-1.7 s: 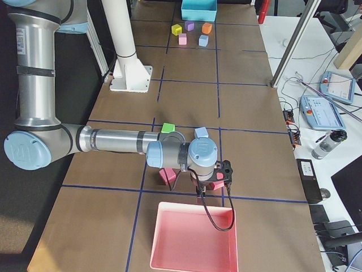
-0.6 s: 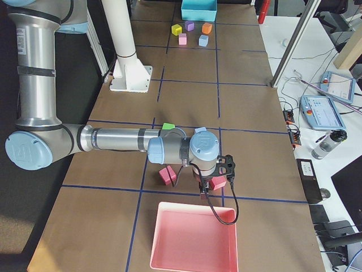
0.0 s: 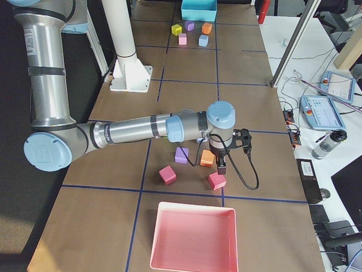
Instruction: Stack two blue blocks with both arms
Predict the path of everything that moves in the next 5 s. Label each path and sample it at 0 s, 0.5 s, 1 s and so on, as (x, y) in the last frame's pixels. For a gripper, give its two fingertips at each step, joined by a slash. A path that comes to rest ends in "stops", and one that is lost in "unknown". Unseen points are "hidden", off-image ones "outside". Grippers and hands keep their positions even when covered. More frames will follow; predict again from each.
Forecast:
light blue block: (201, 135) (201, 135) (201, 135) (201, 135) (201, 135) (201, 135) (204, 122) (208, 109) (210, 96) (205, 84) (202, 77)
robot's right gripper: (218, 153)/(220, 172) (217, 127)/(218, 145) (208, 118)/(210, 133) (206, 120)/(209, 133) (202, 123)/(205, 136) (199, 128)/(202, 140) (199, 131)/(201, 139) (206, 114)/(208, 121) (207, 89)/(208, 95) (203, 76)/(202, 81) (202, 75)/(201, 79)

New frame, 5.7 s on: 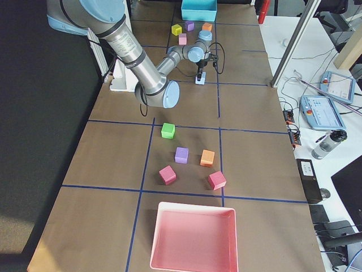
robot's left gripper: outside outside outside outside (205, 7)/(202, 11) (205, 25)/(202, 31) (204, 34)/(201, 39) (203, 38)/(200, 44) (202, 41)/(200, 45) (201, 38)/(199, 42) (205, 36)/(203, 40)
robot's right gripper: (200, 76)/(199, 81) (201, 71)/(200, 79) (204, 57)/(202, 66) (208, 58)/(206, 69) (219, 79)/(220, 91) (219, 100)/(223, 114) (216, 115)/(220, 130) (215, 120)/(220, 135) (215, 121)/(219, 136) (212, 127)/(216, 143) (204, 148)/(206, 166)

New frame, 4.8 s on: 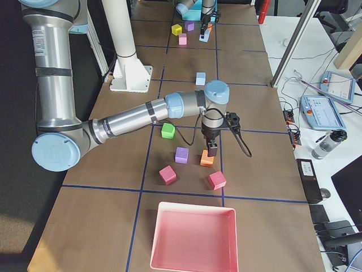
light blue block: (204, 36) (204, 45) (204, 54) (203, 60) (202, 65) (201, 69) stops
robot's left gripper: (203, 36)/(201, 40) (205, 41)/(204, 44) (202, 54)/(202, 58) (200, 64)/(200, 68) (199, 68)/(199, 73) (199, 69)/(199, 74) (199, 70)/(199, 74) (199, 70)/(199, 74) (200, 69)/(200, 75) (201, 68)/(201, 76) (203, 66)/(204, 74)
robot's right gripper: (207, 138)/(210, 155) (202, 151)/(204, 170) (197, 157)/(197, 176) (194, 161)/(193, 181) stops

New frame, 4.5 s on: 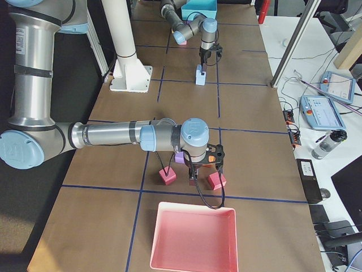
robot's left gripper: (201, 68)/(201, 76) (203, 66)/(204, 74) (204, 54)/(206, 62) (205, 29)/(204, 36) (210, 7)/(208, 13) outside outside stops
robot's right gripper: (195, 161)/(194, 181) (194, 161)/(193, 181) (194, 161)/(193, 181) (196, 170)/(195, 191) (197, 174)/(197, 194) stops

